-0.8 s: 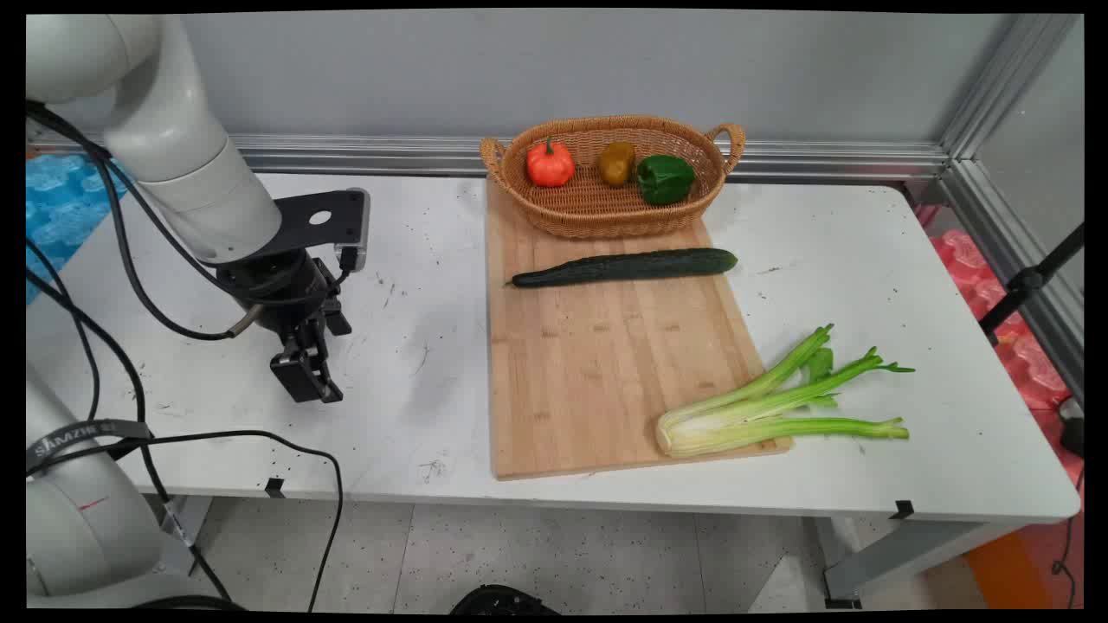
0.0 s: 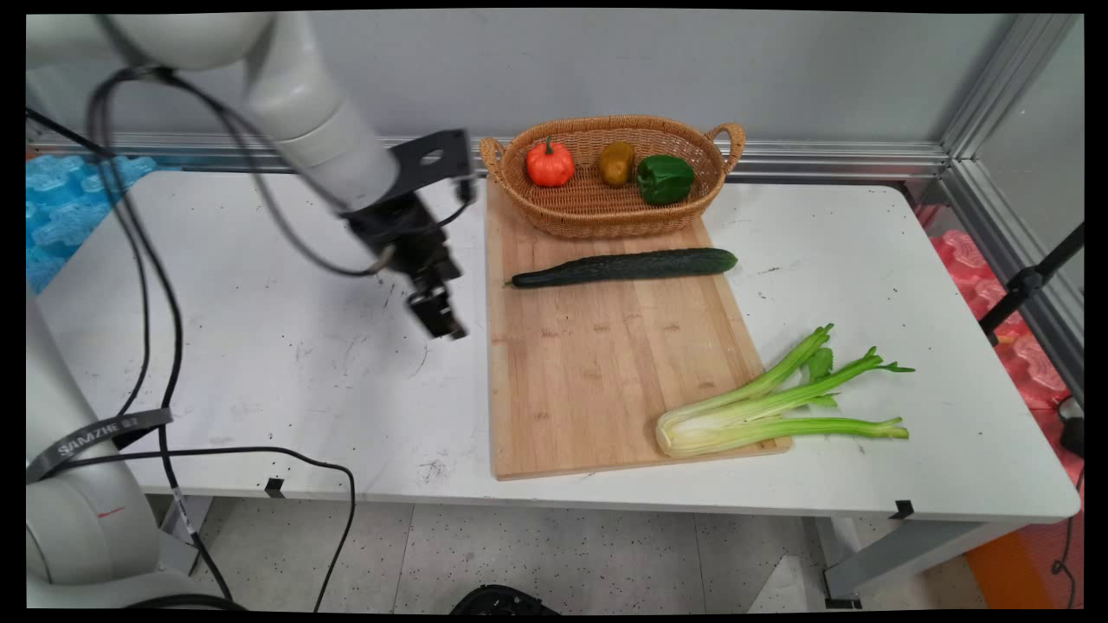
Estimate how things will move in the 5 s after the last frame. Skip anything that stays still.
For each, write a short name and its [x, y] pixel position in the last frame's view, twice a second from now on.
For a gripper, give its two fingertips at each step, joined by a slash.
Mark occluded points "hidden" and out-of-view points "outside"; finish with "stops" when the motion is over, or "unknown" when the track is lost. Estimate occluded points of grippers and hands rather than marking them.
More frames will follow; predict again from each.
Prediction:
dark green cucumber: [625, 267] [625, 267] [625, 267] [625, 267] [625, 267] [629, 272] [643, 245] [657, 218] [645, 173] [634, 151] [633, 156]
robot gripper: [457, 334]/[454, 273] [532, 308]/[524, 251] [582, 296]/[572, 241] [594, 303]/[584, 249] [600, 300]/[588, 253] [607, 289]/[600, 266] [618, 262]/[611, 240] [629, 235]/[622, 213] [616, 191]/[610, 169] [606, 169]/[601, 148] [604, 173]/[599, 152]

